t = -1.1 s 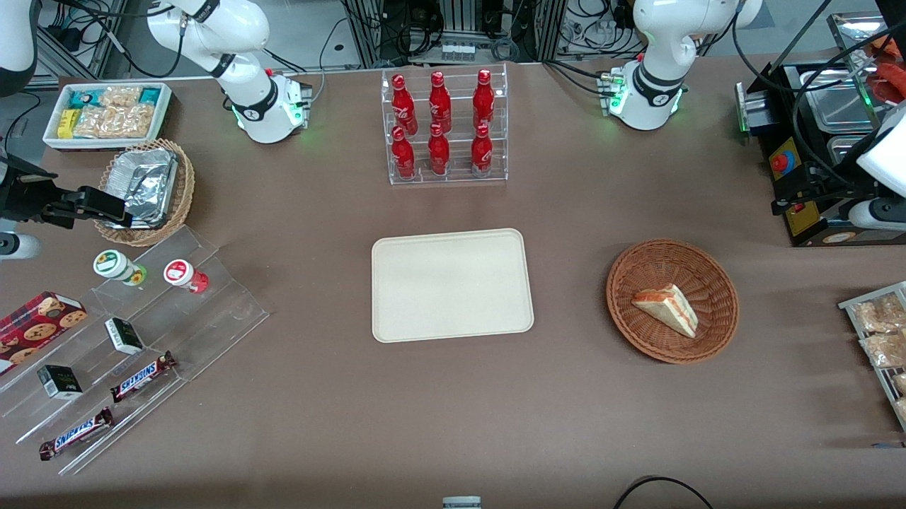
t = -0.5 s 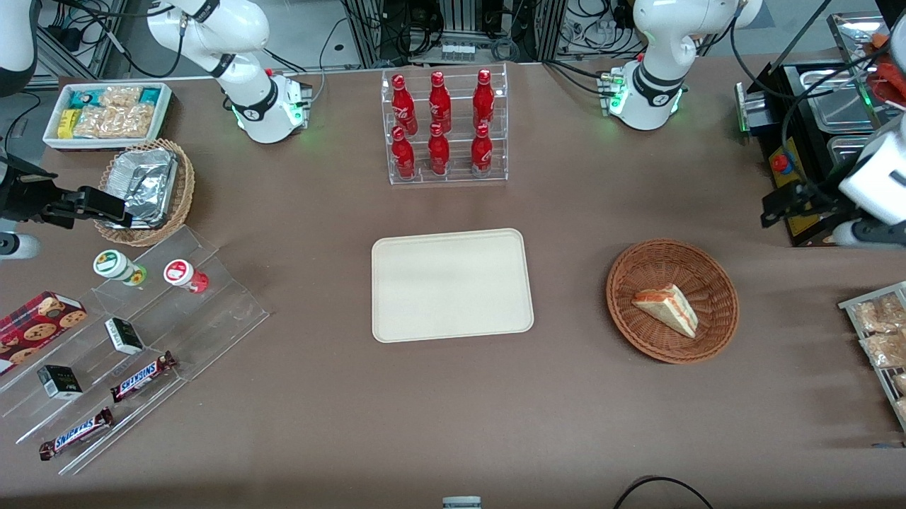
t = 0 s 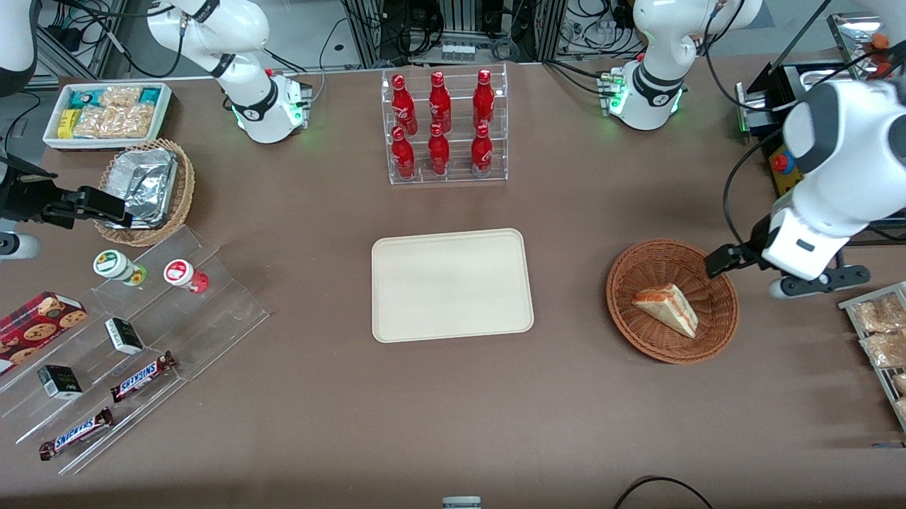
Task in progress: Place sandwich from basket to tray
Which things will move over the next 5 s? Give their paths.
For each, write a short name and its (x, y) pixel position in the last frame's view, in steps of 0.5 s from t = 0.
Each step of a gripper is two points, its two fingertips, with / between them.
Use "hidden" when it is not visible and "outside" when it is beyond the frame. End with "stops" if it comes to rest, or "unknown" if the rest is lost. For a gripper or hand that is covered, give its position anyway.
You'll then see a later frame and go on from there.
triangular sandwich: (668, 308) (668, 308) (668, 308) (668, 308) (668, 309) (666, 310) (648, 307) (594, 293) (504, 290) (473, 290) (450, 289)
gripper: (713, 273)/(759, 264) (694, 301)/(729, 281) (673, 309)/(701, 285) (663, 309)/(688, 285) (659, 313)/(681, 290) (661, 309)/(670, 301) (653, 298)/(658, 294) (584, 268)/(591, 266) (496, 267)/(502, 266) (452, 268)/(458, 268) (444, 270)/(450, 270)

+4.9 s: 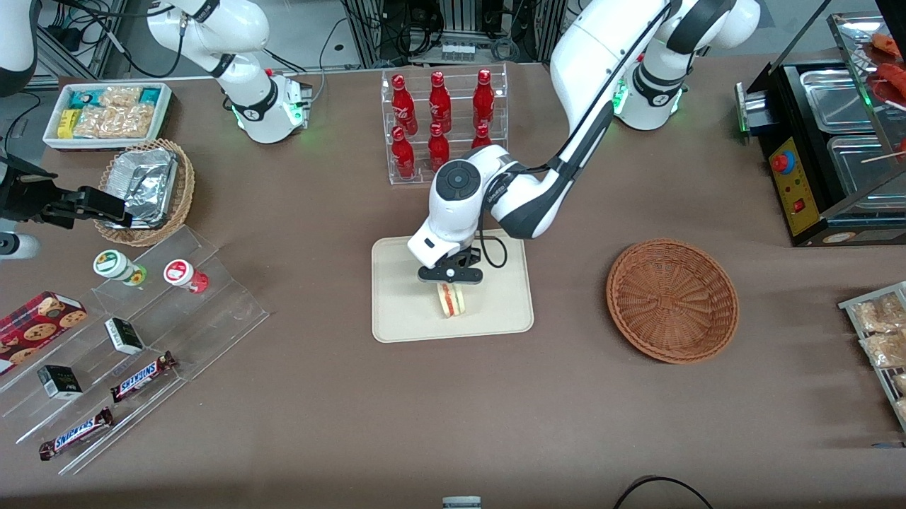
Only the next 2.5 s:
gripper: (445, 270)/(451, 271) (441, 268)/(451, 268) (428, 264)/(464, 266) (474, 252)/(521, 247) (587, 242)/(641, 235) (714, 194)/(775, 190)

